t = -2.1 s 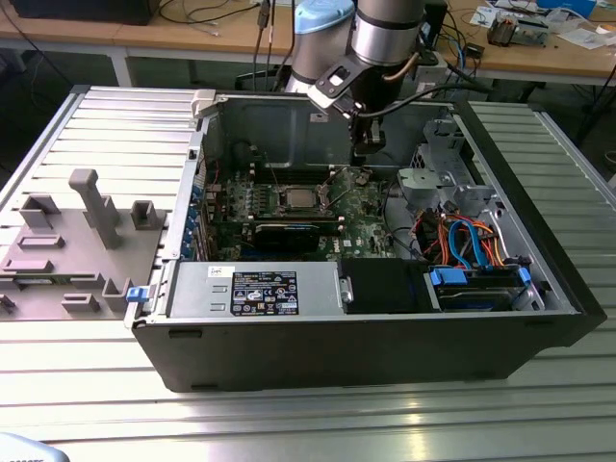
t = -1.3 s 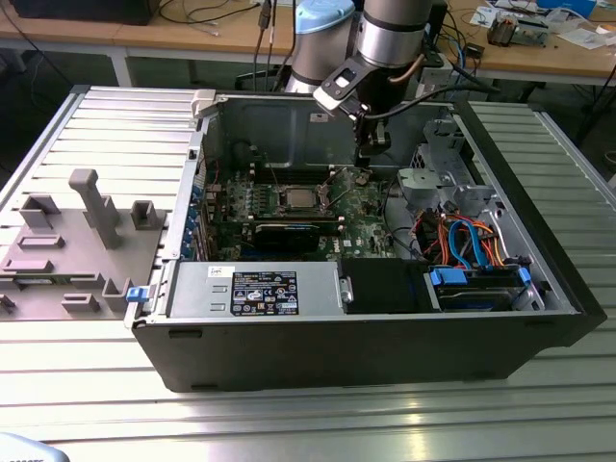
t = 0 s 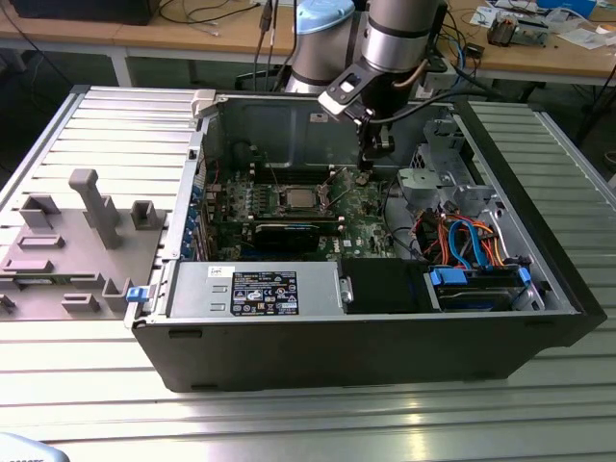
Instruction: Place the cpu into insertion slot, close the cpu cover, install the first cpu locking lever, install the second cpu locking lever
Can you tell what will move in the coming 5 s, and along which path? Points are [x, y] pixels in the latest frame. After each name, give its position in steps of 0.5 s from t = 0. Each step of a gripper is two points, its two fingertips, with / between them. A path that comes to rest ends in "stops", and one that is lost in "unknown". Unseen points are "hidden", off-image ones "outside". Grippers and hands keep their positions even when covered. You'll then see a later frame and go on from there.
gripper: [364, 168]/[364, 167] [363, 170]/[363, 170] [362, 173]/[362, 173] [362, 175]/[362, 175] [362, 176]/[361, 176] [361, 179]/[361, 178] [361, 179]/[361, 179] [361, 180]/[361, 180] [358, 181]/[358, 181] [355, 181]/[355, 181] [352, 181]/[352, 181]

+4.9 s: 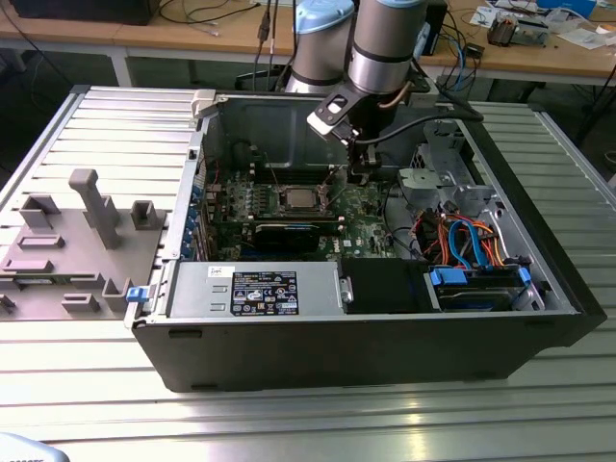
metal CPU socket cover: [334, 185] [331, 184] [327, 183] [326, 183] [325, 183] [325, 183] [324, 183] [320, 183] [318, 183] stops
gripper: [353, 181]/[353, 181] [348, 181]/[348, 181] [342, 181]/[342, 181] [340, 181]/[340, 181] [338, 182]/[338, 181] [337, 182]/[337, 182] [337, 182]/[337, 182] [336, 182]/[336, 182] [327, 185]/[327, 185] stops

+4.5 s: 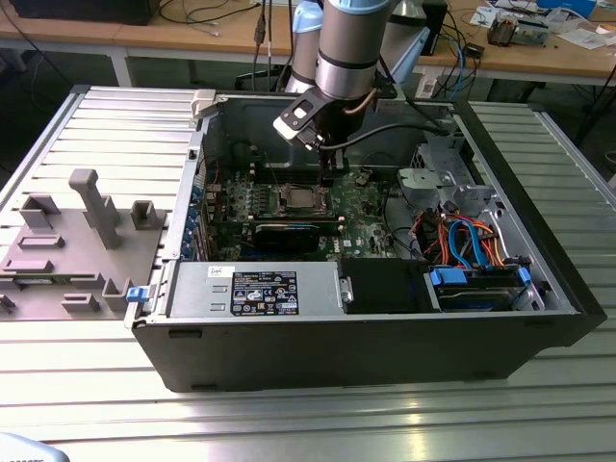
gripper: [325, 185]/[325, 185] [323, 186]/[323, 186] [322, 187]/[321, 186] [320, 187]/[320, 187] [318, 188]/[318, 188] [316, 189]/[316, 188] [314, 189]/[314, 189] [312, 190]/[312, 190] [311, 191]/[311, 191] stops

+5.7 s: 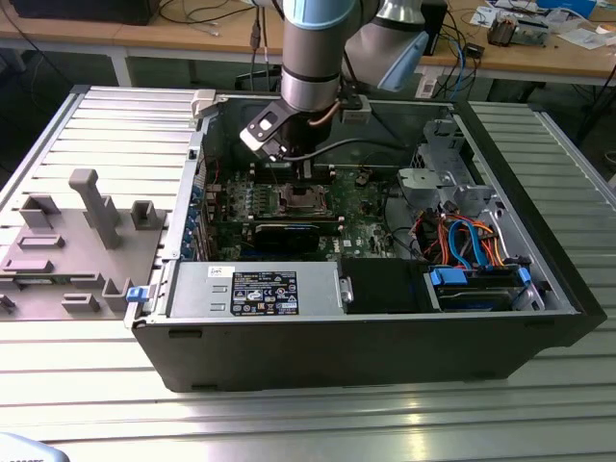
gripper: [299, 193]/[299, 193] [294, 195]/[294, 195] [291, 197]/[291, 197] [291, 198]/[291, 198] [295, 198]/[295, 198] [305, 198]/[305, 198] [311, 197]/[311, 197] [314, 195]/[314, 195] [314, 193]/[314, 192] [315, 190]/[314, 190] [315, 188]/[315, 187]

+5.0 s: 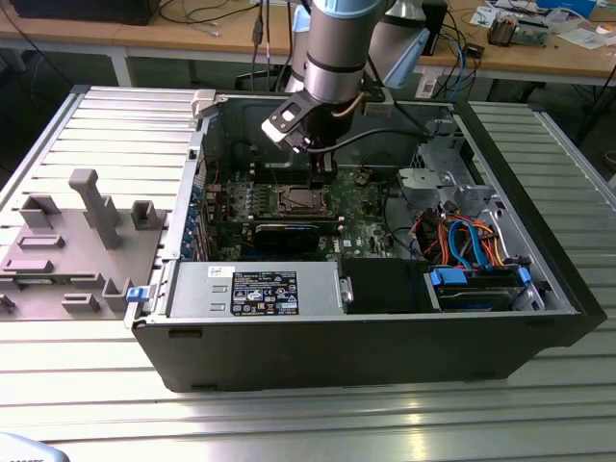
gripper: [315, 188]/[315, 187] [315, 186]/[315, 185] [315, 184]/[315, 184] [315, 182]/[315, 182] [316, 178]/[316, 178] stops

